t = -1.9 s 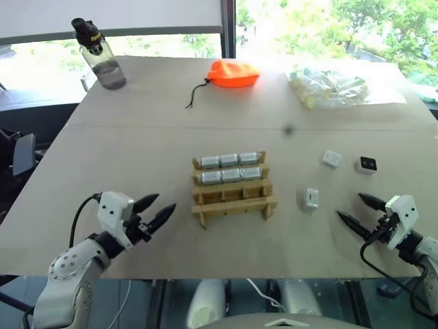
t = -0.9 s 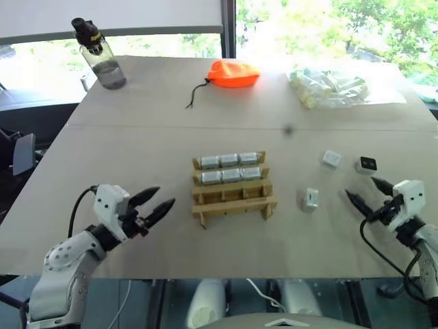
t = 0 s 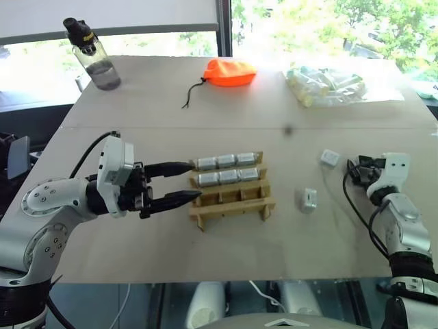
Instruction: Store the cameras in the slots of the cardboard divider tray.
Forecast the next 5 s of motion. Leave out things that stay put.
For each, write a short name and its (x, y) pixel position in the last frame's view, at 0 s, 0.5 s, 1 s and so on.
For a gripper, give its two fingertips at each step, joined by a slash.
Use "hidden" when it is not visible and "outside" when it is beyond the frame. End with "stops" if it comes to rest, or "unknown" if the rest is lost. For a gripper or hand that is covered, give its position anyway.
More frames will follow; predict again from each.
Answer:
silver camera with black face: (365, 164) (363, 164) (290, 157) (251, 164) (241, 170) (235, 171) (234, 172) (219, 175) (212, 188) (211, 193) (211, 193)
left gripper: (194, 167)/(202, 193) (196, 163)/(203, 188) (213, 153)/(221, 171) (227, 155)/(233, 170) (232, 158)/(237, 173) (236, 160)/(241, 175) (238, 163)/(240, 174) (220, 166)/(224, 179) (213, 180)/(219, 195) (213, 183)/(217, 202) (216, 181)/(216, 207)
right gripper: (348, 160)/(374, 160) (353, 162)/(370, 161) (284, 164)/(286, 147) (245, 172)/(240, 152) (236, 178)/(230, 159) (232, 180)/(224, 160) (232, 184)/(223, 157) (276, 197)/(277, 159) (344, 223)/(343, 187) (359, 225)/(358, 190) (359, 225)/(358, 189)

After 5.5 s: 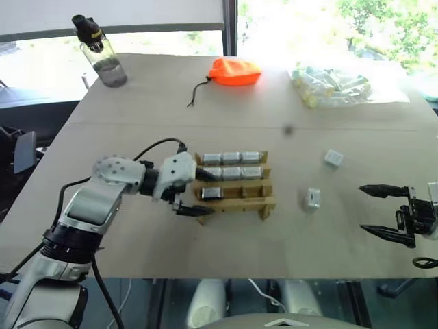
small silver camera: (333, 158) (331, 158) (331, 158) (330, 158) (327, 157) (325, 155) (312, 147) (259, 153) (235, 158) (224, 157) (226, 158)
left gripper: (218, 180)/(216, 211) (206, 159)/(214, 192) (195, 156)/(204, 190) (190, 157)/(200, 191) (188, 157)/(198, 192) (186, 157)/(198, 191) (193, 143)/(205, 178) (212, 141)/(223, 169) (220, 150)/(229, 172) (221, 147)/(231, 169) (223, 150)/(228, 160)
right gripper: (359, 225)/(358, 188) (324, 195)/(347, 178) (317, 169)/(345, 163) (321, 153)/(348, 151) (314, 152)/(340, 149) (314, 154)/(335, 150) (301, 152)/(319, 139) (254, 162)/(253, 144) (232, 167)/(225, 150) (222, 166)/(214, 149) (224, 167)/(216, 148)

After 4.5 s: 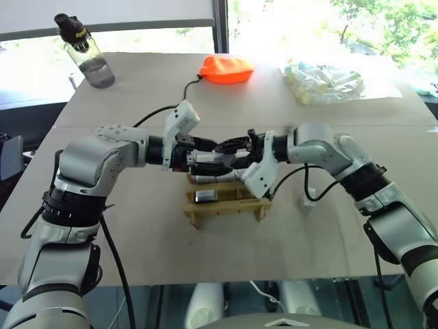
small silver camera: (224, 157) (226, 158) (229, 156) (229, 173) (225, 180) (227, 184) (229, 187) (230, 191) stops
left gripper: (221, 147)/(231, 169) (223, 150)/(228, 160) (224, 148)/(231, 160) (224, 164)/(230, 178) (222, 172)/(228, 185) (224, 175)/(230, 188) (226, 178)/(231, 191) (227, 183)/(232, 200) (233, 178)/(235, 211) (219, 169)/(226, 204) (210, 163)/(217, 199)
right gripper: (222, 166)/(214, 149) (224, 167)/(216, 148) (254, 171)/(256, 133) (326, 196)/(329, 164) (353, 215)/(353, 183) (353, 225)/(350, 188) (351, 226)/(348, 186) (352, 227)/(349, 187) (348, 226)/(348, 190) (324, 210)/(342, 191) (304, 193)/(336, 191)

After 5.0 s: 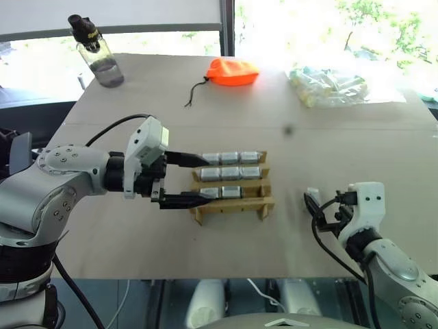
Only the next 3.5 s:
small silver camera: (312, 199) (311, 198) (309, 195) (282, 185) (256, 186) (252, 188) stops
left gripper: (210, 163)/(217, 199) (207, 167)/(212, 201) (204, 167)/(209, 204) (201, 169)/(205, 209) (193, 169)/(200, 214) (183, 169)/(193, 211) (177, 167)/(189, 206) (170, 166)/(186, 201)
right gripper: (304, 193)/(336, 191) (296, 201)/(324, 195) (301, 199)/(319, 192) (281, 193)/(285, 179) (258, 193)/(258, 176) (261, 195)/(259, 173) (271, 196)/(269, 168) (281, 197)/(279, 163)

